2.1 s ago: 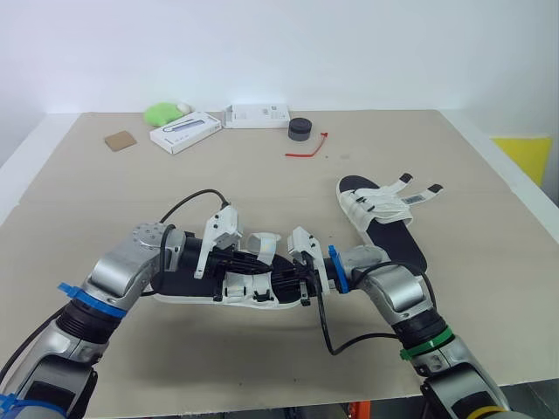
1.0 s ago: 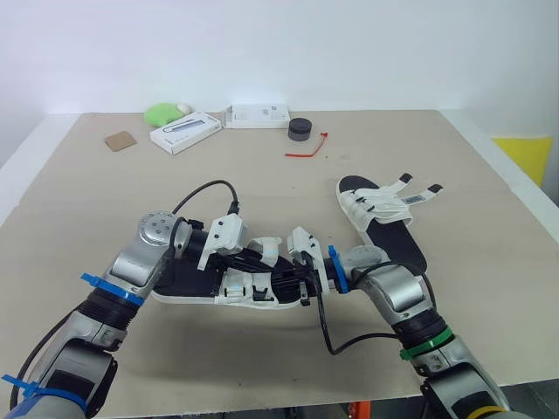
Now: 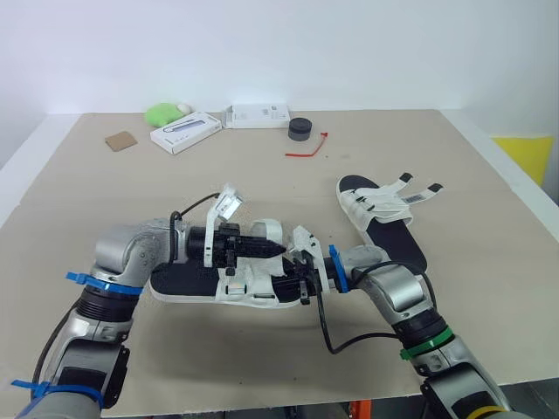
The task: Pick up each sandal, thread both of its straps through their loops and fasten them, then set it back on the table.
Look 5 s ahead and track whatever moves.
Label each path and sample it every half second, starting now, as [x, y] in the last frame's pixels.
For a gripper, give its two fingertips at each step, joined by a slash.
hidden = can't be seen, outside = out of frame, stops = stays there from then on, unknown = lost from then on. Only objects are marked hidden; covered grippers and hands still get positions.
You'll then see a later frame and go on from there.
left gripper: [286, 249]/[285, 251] [281, 254]/[279, 257] [280, 251]/[279, 253] [276, 251]/[274, 254] [274, 251]/[273, 253] [274, 255]/[272, 258] [272, 257]/[270, 260] [270, 259]/[269, 261] [271, 254]/[270, 256] [272, 254]/[270, 257] [268, 266]/[267, 269]

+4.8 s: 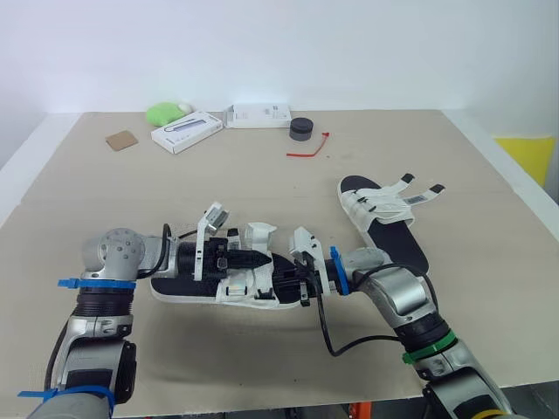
left gripper: [272, 259]/[270, 262] [264, 277]/[262, 279] [273, 282]/[272, 285] [272, 286]/[271, 310] [255, 288]/[253, 318] [241, 296]/[239, 327] [247, 319]/[251, 355] [257, 312]/[263, 340] [272, 312]/[271, 315] [267, 316]/[266, 319] [260, 292]/[259, 294]

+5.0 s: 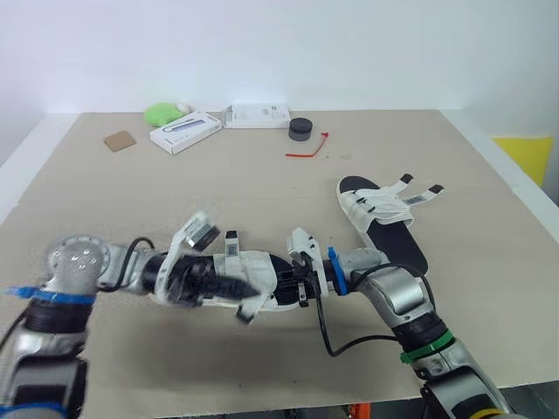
white and black strap sandal: [230, 280] [231, 276] [232, 273] [233, 270] [232, 274] [232, 276] [232, 276] [234, 272] [240, 263] [245, 254] [250, 247]
left gripper: [260, 292]/[259, 294] [263, 270]/[262, 273] [267, 249]/[265, 252] [266, 234]/[266, 237] [255, 208]/[249, 230] [259, 184]/[254, 211] [276, 207]/[266, 229] [278, 227]/[268, 248] [259, 242]/[253, 269] [240, 258]/[239, 290] [235, 265]/[238, 299]
right gripper: [263, 281]/[265, 290] [264, 279]/[265, 288] [264, 277]/[266, 285] [265, 275]/[266, 284] [266, 279]/[267, 287] [266, 279]/[267, 288] [266, 280]/[267, 289] [268, 275]/[270, 284] [274, 261]/[275, 270] [279, 247]/[281, 257] [292, 241]/[294, 249]

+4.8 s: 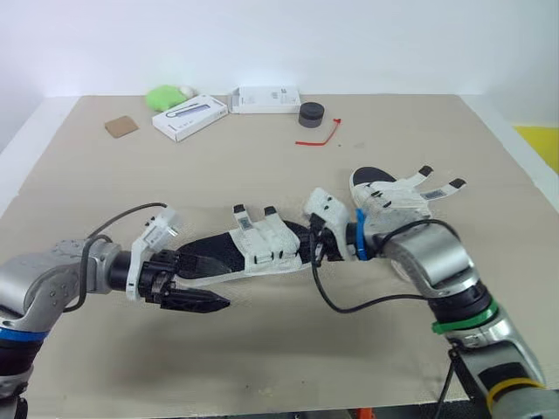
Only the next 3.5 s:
white and black strap sandal: [248, 249] [254, 245] [259, 242] [264, 236] [260, 227] [231, 217] [201, 207] [177, 199]
left gripper: [229, 267]/[231, 303] [245, 262]/[249, 292] [260, 257]/[268, 281] [271, 250]/[278, 264] [267, 237]/[271, 238] [241, 216]/[245, 217] [214, 194]/[219, 196] [193, 177]/[198, 180]
right gripper: [283, 239]/[285, 249] [306, 243]/[309, 250] [330, 247]/[332, 251] [344, 246]/[346, 249] [342, 239]/[343, 242] [338, 235]/[340, 239] [334, 232]/[336, 236] [331, 230]/[334, 233]

